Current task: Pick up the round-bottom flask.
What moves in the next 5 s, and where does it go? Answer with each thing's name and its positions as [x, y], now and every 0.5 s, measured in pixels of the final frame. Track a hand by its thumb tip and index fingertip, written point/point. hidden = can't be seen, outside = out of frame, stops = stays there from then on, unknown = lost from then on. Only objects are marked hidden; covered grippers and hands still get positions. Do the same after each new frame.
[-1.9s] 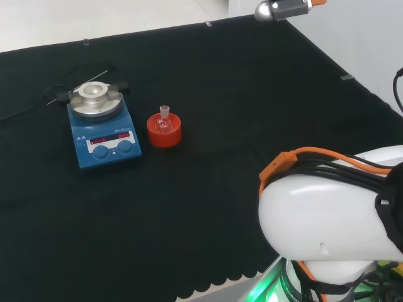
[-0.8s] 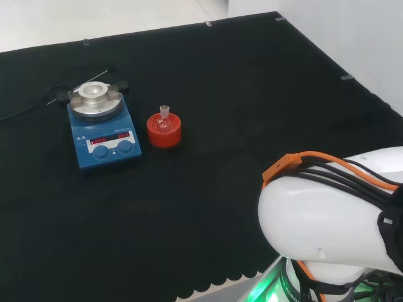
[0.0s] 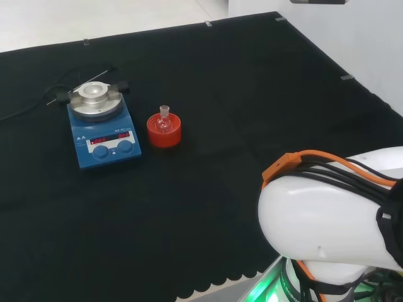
robot hand: outside [233, 7]/[242, 0] [231, 14]/[240, 0] [224, 23]/[234, 2] [218, 33]/[234, 5] [214, 40]/[231, 12] [205, 47]/[221, 21] [196, 55]/[210, 30] [187, 63]/[199, 39] [177, 69]/[188, 47] [170, 73]/[179, 52]

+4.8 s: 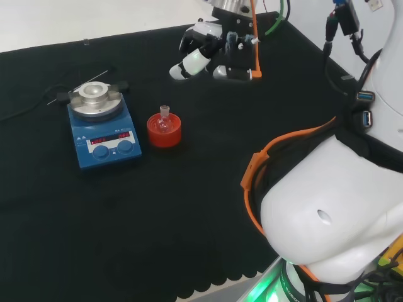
robot hand: [172, 73]/[181, 52] [166, 73]/[174, 53] [161, 73]/[167, 53] [159, 72]/[165, 54] [158, 77]/[164, 60] [157, 86]/[163, 70] [156, 95]/[162, 80] [155, 102]/[161, 87] [154, 107]/[159, 92] [155, 117]/[157, 96] [156, 122]/[156, 99]

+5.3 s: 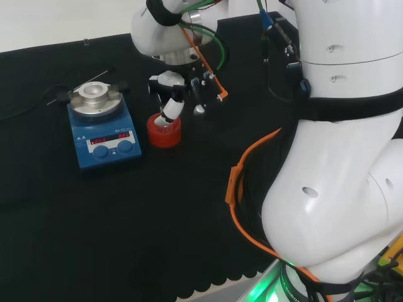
robot hand: [156, 123]/[155, 98] [160, 123]/[157, 101] [164, 124]/[160, 103] [165, 124]/[161, 105] [164, 123]/[162, 106] [161, 122]/[161, 108] [160, 121]/[159, 109] stops

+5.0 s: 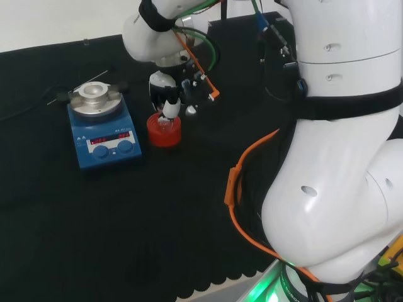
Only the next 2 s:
glass round-bottom flask: [165, 120] [165, 116] [163, 109] [160, 104] [157, 99]
robot hand: [160, 120]/[157, 111] [161, 116]/[157, 108] [159, 109]/[154, 100] [157, 105]/[151, 95] [155, 101]/[149, 91]

